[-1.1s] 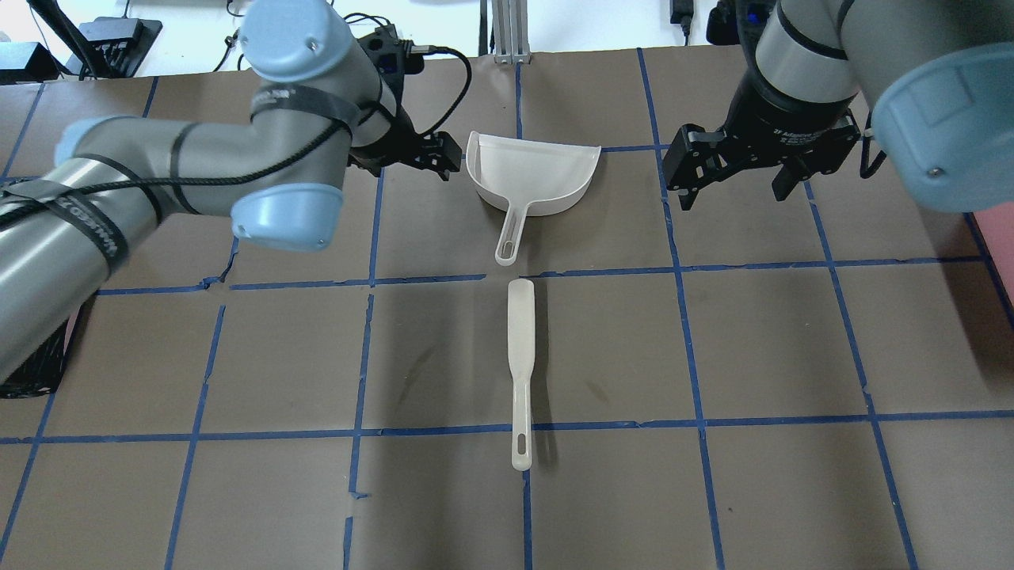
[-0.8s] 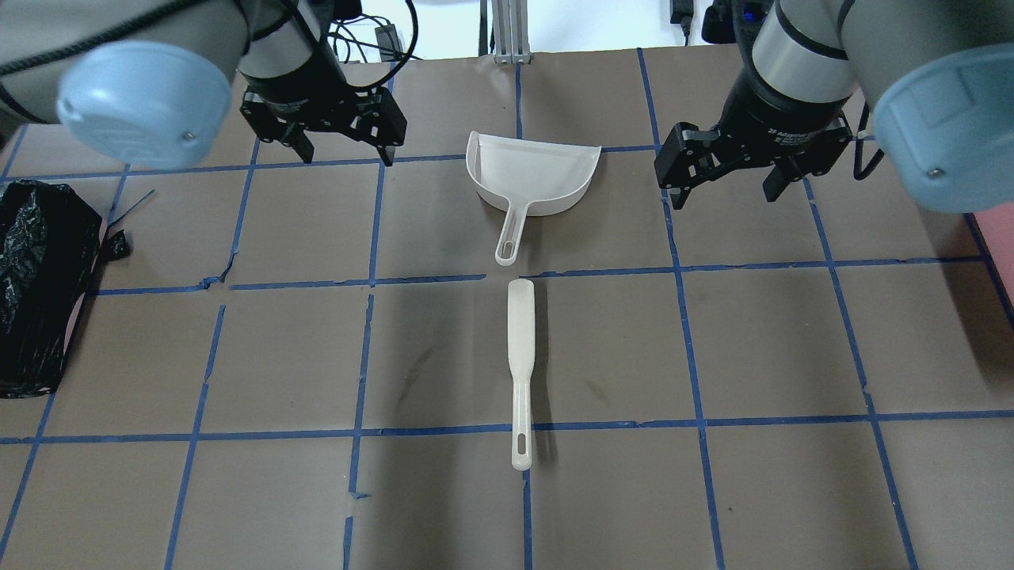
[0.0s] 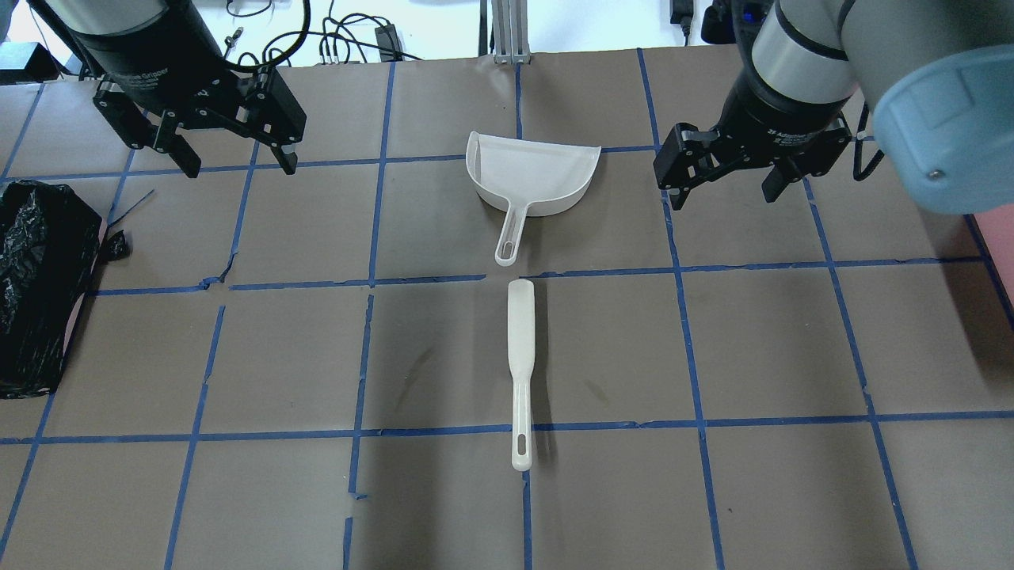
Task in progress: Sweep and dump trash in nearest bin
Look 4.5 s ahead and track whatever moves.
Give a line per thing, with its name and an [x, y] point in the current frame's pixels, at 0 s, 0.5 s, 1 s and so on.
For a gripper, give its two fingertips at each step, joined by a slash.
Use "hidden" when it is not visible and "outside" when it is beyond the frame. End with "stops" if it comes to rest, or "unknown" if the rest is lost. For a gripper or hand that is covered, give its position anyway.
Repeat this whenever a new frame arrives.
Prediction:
robot's left gripper: [210, 177]/[297, 173] [236, 174]/[319, 173] [238, 175]/[320, 173] [242, 175]/[324, 173] [247, 172]/[328, 169] stops

